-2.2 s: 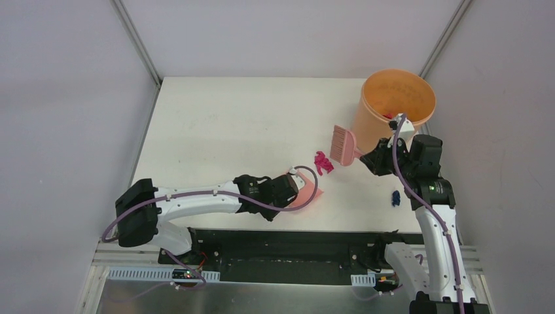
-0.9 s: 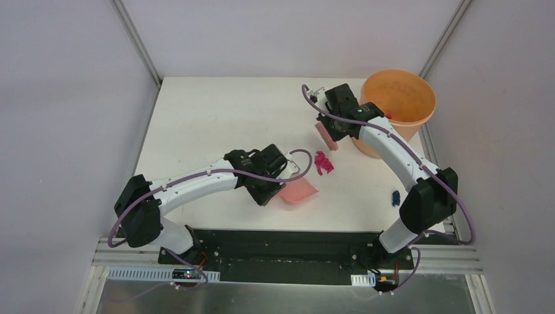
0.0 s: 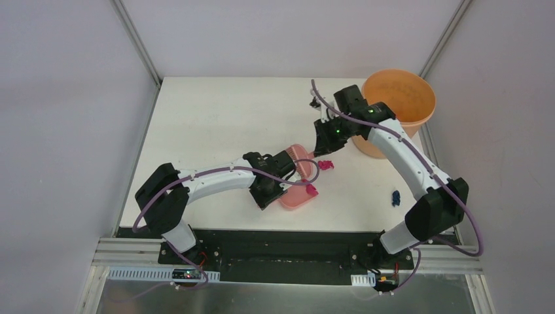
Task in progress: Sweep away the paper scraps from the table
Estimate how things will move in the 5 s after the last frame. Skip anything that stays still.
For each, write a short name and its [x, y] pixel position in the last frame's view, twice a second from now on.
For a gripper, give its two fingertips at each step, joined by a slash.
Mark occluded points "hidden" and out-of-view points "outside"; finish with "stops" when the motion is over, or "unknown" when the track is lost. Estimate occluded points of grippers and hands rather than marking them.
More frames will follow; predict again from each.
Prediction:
pink hand brush: [304, 160] [341, 134] [329, 154] [307, 177] [317, 160] [334, 159] [344, 172] [339, 169] [333, 168] stops
pink dustpan: [294, 193] [294, 193] [293, 193] [292, 193] [292, 193] [291, 188] [297, 160] [321, 125] [346, 93] [371, 78] [392, 72]
magenta paper scrap: [311, 189] [312, 189] [301, 195] [287, 202] [288, 199] [288, 193] [295, 166] [319, 135] [343, 106] [360, 85] [375, 81]
magenta paper scrap: [326, 165] [326, 165] [311, 182] [292, 203] [292, 201] [292, 195] [300, 167] [323, 136] [347, 107] [364, 86] [380, 84]
robot's left gripper: [261, 203]/[264, 208] [261, 203]/[264, 208] [260, 204]/[263, 208] [260, 205]/[263, 209] [259, 202]/[262, 207] [258, 199]/[261, 203] [267, 173]/[271, 177] [292, 141]/[297, 145] [315, 121]/[320, 125] [337, 100]/[342, 104] [360, 99]/[363, 103]
robot's right gripper: [316, 154]/[317, 153] [348, 132]/[349, 132] [339, 149]/[340, 148] [314, 168]/[315, 168] [333, 149]/[333, 148] [352, 163]/[353, 162] [359, 177]/[360, 177] [355, 179]/[356, 178] [351, 178]/[352, 178] stops

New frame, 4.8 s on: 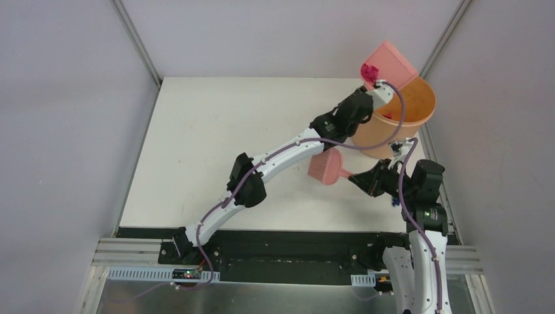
pink hand brush: [329, 167] [329, 166] [329, 166] [329, 166] [329, 165] [329, 164] [327, 166] [303, 191] [289, 207] stops
pink dustpan: [387, 69] [397, 80] [401, 81] [407, 76] [395, 46] [338, 54] [285, 112] [265, 145] [266, 160] [266, 169] [266, 170]
magenta paper scrap: [369, 71] [384, 96] hidden hidden hidden hidden hidden hidden hidden hidden hidden
magenta paper scrap: [373, 73] [388, 98] hidden hidden hidden hidden hidden hidden hidden hidden hidden
orange bucket: [393, 112] [405, 112] stops
robot's left gripper: [353, 97]/[357, 101] [358, 88]/[360, 93] [367, 88]/[366, 92] [365, 86]/[367, 90] [355, 72]/[359, 77] [310, 81]/[315, 86] [255, 141]/[260, 144] [240, 170]/[244, 173] [245, 180]/[250, 182] [243, 187]/[249, 191] [242, 187]/[249, 191]
robot's right gripper: [350, 177]/[351, 176] [350, 176]/[351, 176] [351, 176]/[351, 175] [350, 176]/[351, 176] [350, 176]/[351, 176] [350, 176]/[351, 176] [350, 176]/[351, 176] [320, 183]/[321, 183] [308, 193]/[309, 193] [305, 190]/[310, 190] [314, 181]/[321, 180]

